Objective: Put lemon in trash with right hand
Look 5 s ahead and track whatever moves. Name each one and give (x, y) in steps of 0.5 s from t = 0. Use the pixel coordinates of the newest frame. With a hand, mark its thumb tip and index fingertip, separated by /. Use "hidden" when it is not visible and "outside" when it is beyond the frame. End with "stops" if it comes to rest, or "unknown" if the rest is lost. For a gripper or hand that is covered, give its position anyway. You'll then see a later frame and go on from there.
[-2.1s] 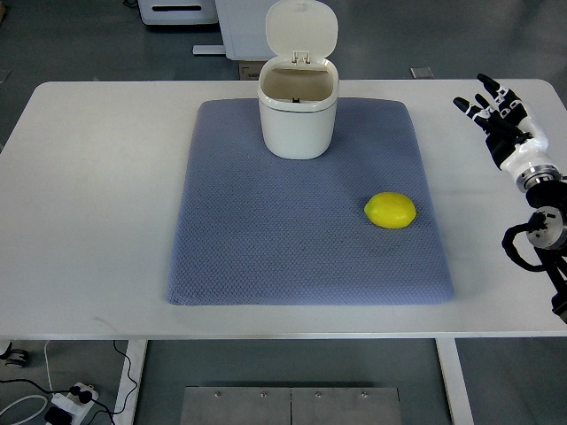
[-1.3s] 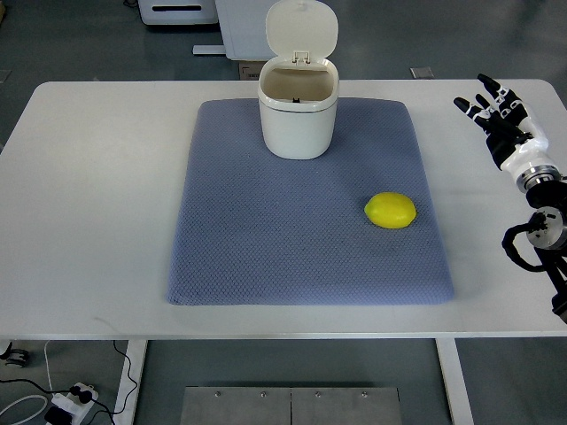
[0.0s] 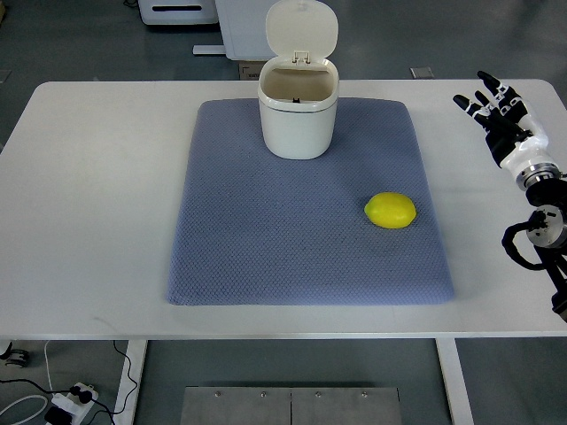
yellow lemon: (391, 210) (391, 210) (391, 210) (391, 210) (391, 210) (391, 210) (391, 210) (391, 209) (392, 205) (390, 198) (394, 199)
black and white robot hand: (455, 98)/(479, 73) (450, 93)/(474, 67) (436, 100)/(458, 73) (419, 128)/(438, 94) (417, 166)/(431, 127) (414, 203)/(425, 160) (394, 217)/(403, 173) (381, 224)/(388, 181) (374, 224)/(382, 183) (374, 214)/(382, 176) (376, 212)/(384, 178)

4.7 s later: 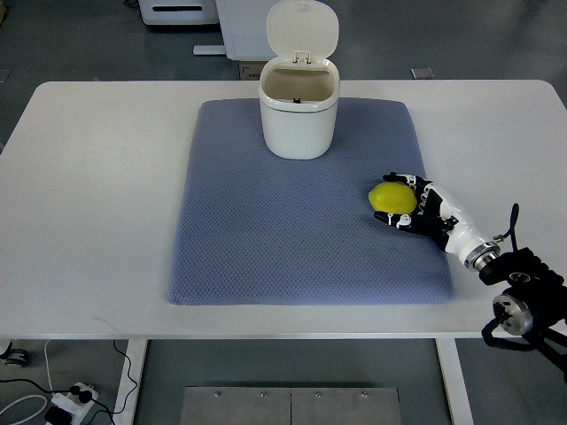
yellow lemon: (392, 199) (395, 199) (397, 198) (412, 165) (423, 109) (403, 63) (367, 37) (337, 37) (314, 49) (308, 59) hidden
black and white robot hand: (375, 214)/(384, 177) (377, 210)/(384, 179) (379, 206)/(385, 180) (393, 170)/(398, 147) (403, 113)/(408, 90) (382, 69)/(388, 44) (344, 43)/(351, 17) (314, 44)/(322, 18) (291, 57)/(299, 32) (286, 68)/(294, 43) (287, 79)/(296, 47)

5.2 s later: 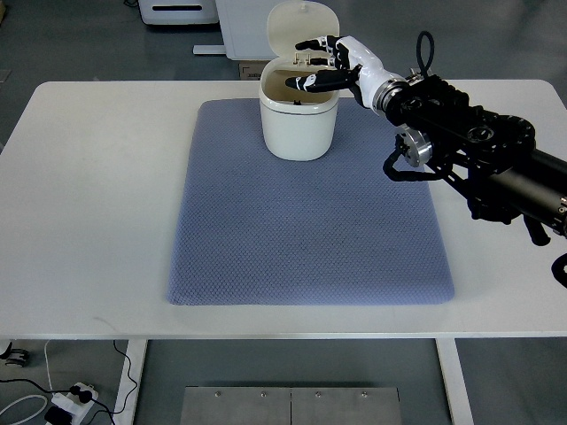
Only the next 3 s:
black and white robot hand: (287, 82)/(296, 47) (286, 80)/(297, 40) (326, 79)/(340, 44) (366, 78)/(384, 48) (406, 77)/(427, 53) (422, 82)/(442, 66) (417, 95)/(437, 79)

